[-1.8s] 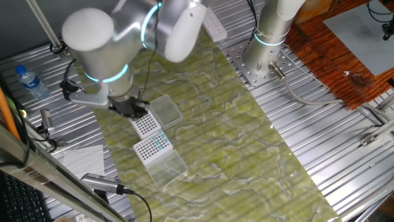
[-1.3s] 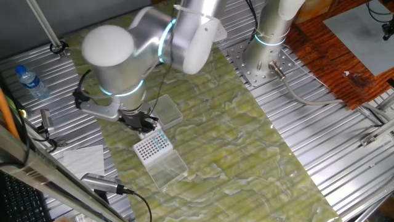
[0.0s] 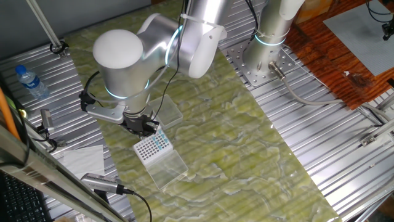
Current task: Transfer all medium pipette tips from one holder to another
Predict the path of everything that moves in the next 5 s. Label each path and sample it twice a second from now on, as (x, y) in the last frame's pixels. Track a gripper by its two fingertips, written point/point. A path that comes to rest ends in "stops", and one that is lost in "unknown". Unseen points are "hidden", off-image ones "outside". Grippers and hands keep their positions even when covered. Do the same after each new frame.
gripper: (143, 136)/(142, 136) (144, 137)/(142, 137) (145, 137)/(141, 136) (151, 124)/(140, 123) (153, 112)/(142, 111) (151, 109)/(141, 109) (151, 110)/(140, 111) (149, 110)/(142, 110) (146, 106)/(145, 106) (145, 103)/(144, 103) (146, 111)/(145, 111)

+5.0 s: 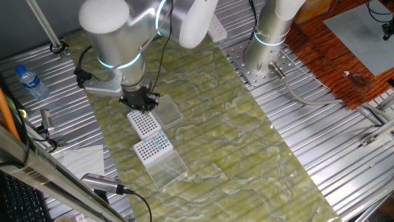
blue pipette tip: (145, 114) (147, 126) (149, 136) (148, 140) (148, 141) stops
gripper: (146, 111)/(145, 111) (146, 125)/(145, 125) (148, 135)/(146, 134) (147, 138)/(146, 138) (146, 139)/(145, 139) (146, 140)/(145, 139) (147, 140)/(145, 140) (148, 140)/(146, 139) (148, 140)/(146, 139) (149, 124)/(139, 122) (147, 106)/(137, 106)

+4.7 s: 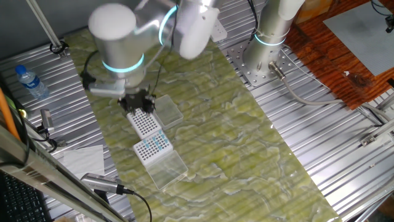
blue pipette tip: hidden hidden hidden (143, 107) (143, 106) (143, 103) (146, 101) (146, 105) (148, 119) (151, 137) (153, 143)
gripper: (148, 116)/(137, 115) (147, 106)/(136, 106) (147, 104)/(137, 103) (147, 105)/(137, 105) (145, 106)/(139, 105) (144, 102)/(142, 102) (145, 96)/(144, 96) (146, 99)/(144, 98) (148, 117)/(146, 117) (150, 133)/(148, 133) (150, 141)/(149, 141)

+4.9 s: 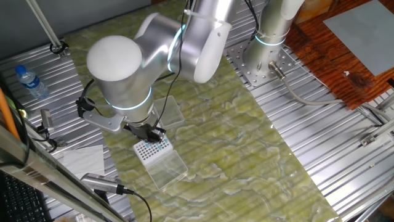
gripper: (151, 140)/(149, 140) (150, 143)/(148, 142) (148, 145)/(147, 144) (148, 145)/(146, 144) (150, 145)/(148, 145) (150, 146)/(149, 145) (151, 146)/(148, 145) (149, 134)/(139, 133) (141, 115)/(130, 114) (140, 110)/(130, 110) (141, 108)/(131, 108)

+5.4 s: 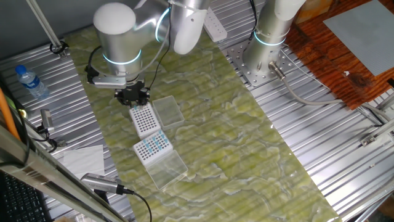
blue pipette tip: (135, 108) (135, 107) (137, 104) (137, 99) (137, 114) (137, 128) (140, 138) (141, 142) (143, 145) stops
gripper: (141, 107)/(131, 107) (137, 106)/(135, 106) (137, 101)/(135, 101) (137, 96)/(135, 96) (136, 106)/(135, 106) (136, 127)/(134, 127) (138, 137)/(136, 137) (139, 142)/(137, 141) (141, 145)/(139, 145) stops

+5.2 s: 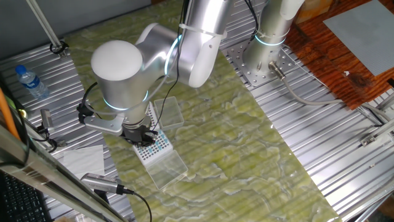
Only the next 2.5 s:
gripper: (142, 146)/(140, 146) (142, 146)/(141, 146) (142, 146)/(140, 146) (147, 140)/(138, 138) (150, 114)/(147, 113) (163, 90)/(163, 90)

